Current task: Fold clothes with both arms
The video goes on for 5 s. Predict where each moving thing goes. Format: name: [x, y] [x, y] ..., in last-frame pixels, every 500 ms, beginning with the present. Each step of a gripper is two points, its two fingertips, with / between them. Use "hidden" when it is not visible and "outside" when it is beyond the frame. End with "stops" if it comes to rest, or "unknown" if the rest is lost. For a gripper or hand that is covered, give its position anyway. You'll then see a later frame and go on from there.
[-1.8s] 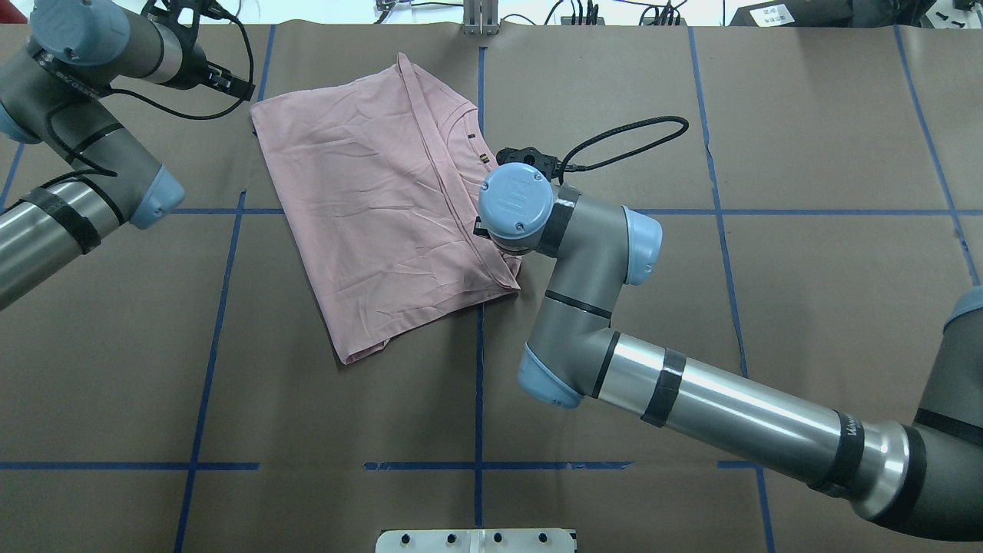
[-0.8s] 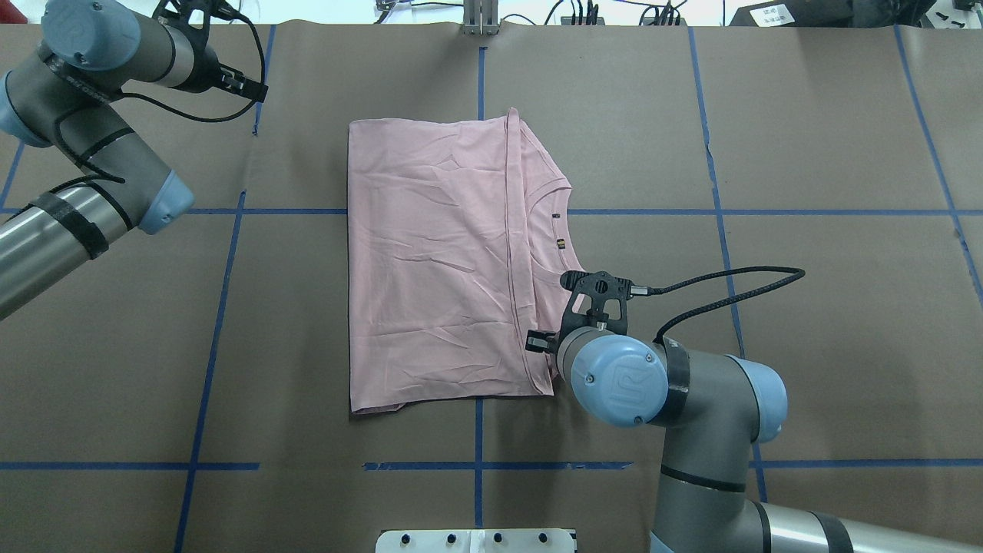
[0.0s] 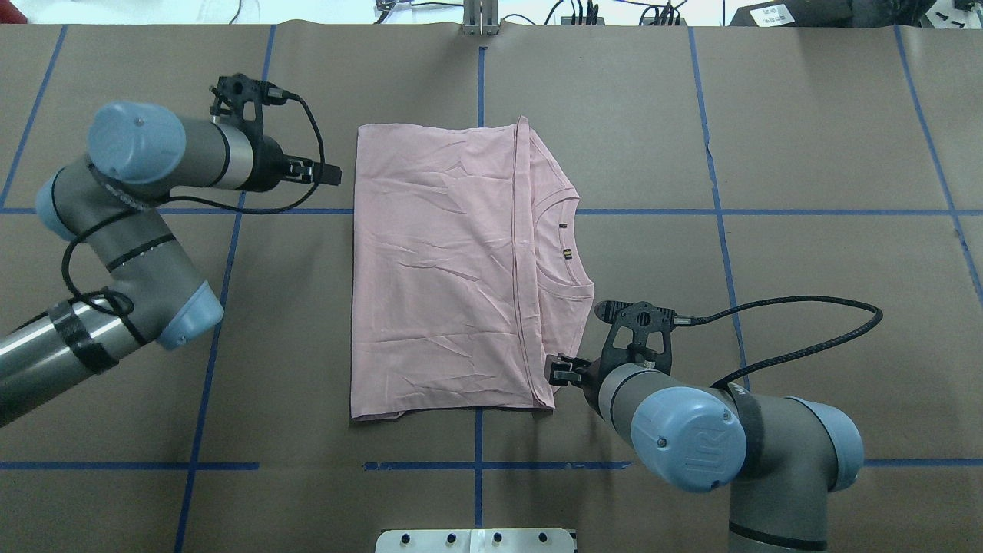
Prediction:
robot's left gripper: [289, 166]/[337, 175] [312, 303]/[362, 301] [342, 389]/[370, 380] [347, 403]/[371, 394] [350, 409]/[373, 401] [362, 410]/[368, 407] stops
robot's right gripper: [564, 361]/[605, 366] [558, 364]/[617, 372] [558, 364]/[617, 371] [559, 364]/[618, 371] [559, 363]/[618, 371] [559, 363]/[618, 371] [547, 369]/[605, 377] [536, 373]/[583, 380] [535, 369]/[570, 375] [530, 366]/[561, 371] [533, 368]/[561, 372]

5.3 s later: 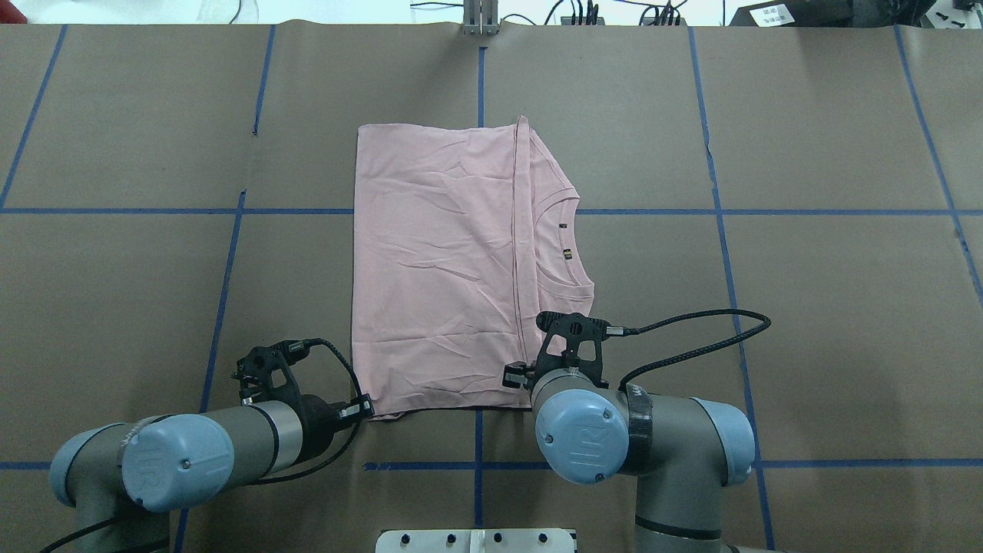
pink shirt: [464, 269] [464, 269] [464, 269] [464, 269] [464, 269] [465, 287] [467, 315] [468, 333] [466, 305] [463, 295] [461, 287]
robot's left gripper: [366, 408]/[367, 408] [366, 408]/[367, 407] [366, 408]/[367, 408] [366, 408]/[367, 408] [366, 408]/[367, 408] [367, 408]/[368, 408] [362, 427]/[362, 427] [345, 432]/[346, 432] [355, 316]/[356, 316] [343, 253]/[343, 253] [342, 222]/[342, 222]
robot's right gripper: [534, 369]/[560, 373] [533, 372]/[560, 377] [534, 374]/[562, 378] [536, 374]/[561, 378] [540, 374]/[552, 376] [541, 373]/[543, 374] [556, 371]/[558, 372] [584, 385]/[586, 385] [566, 311]/[568, 312] [533, 249]/[535, 250] [523, 218]/[525, 218]

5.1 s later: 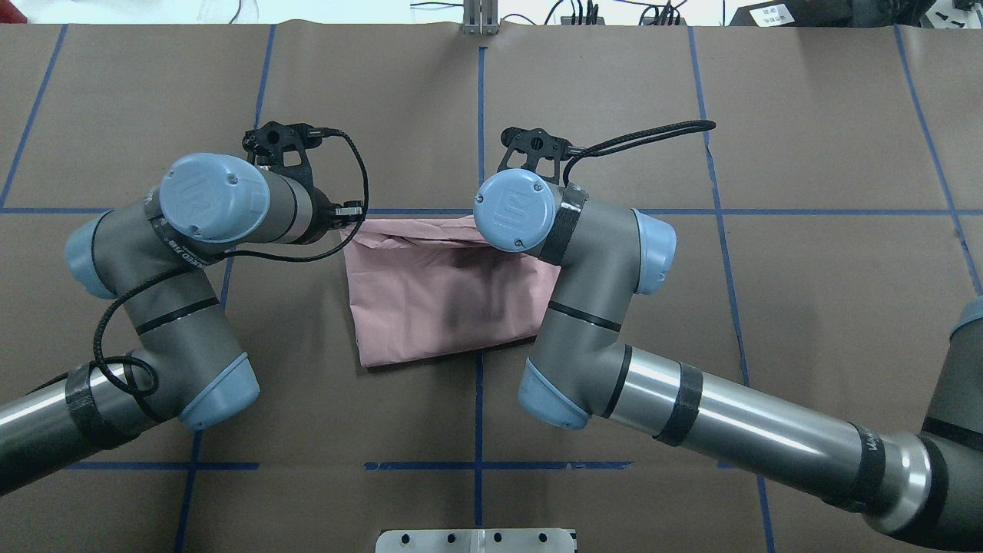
robot's left gripper: [341, 221]/[342, 221] [307, 197]/[344, 200] [272, 170]/[328, 181] [126, 117]/[183, 148] outside outside outside outside outside stops
robot's right gripper: [522, 215]/[524, 216] [492, 192]/[536, 201] [487, 189]/[543, 199] [624, 145]/[686, 141] [884, 141]/[944, 122] outside outside outside stops

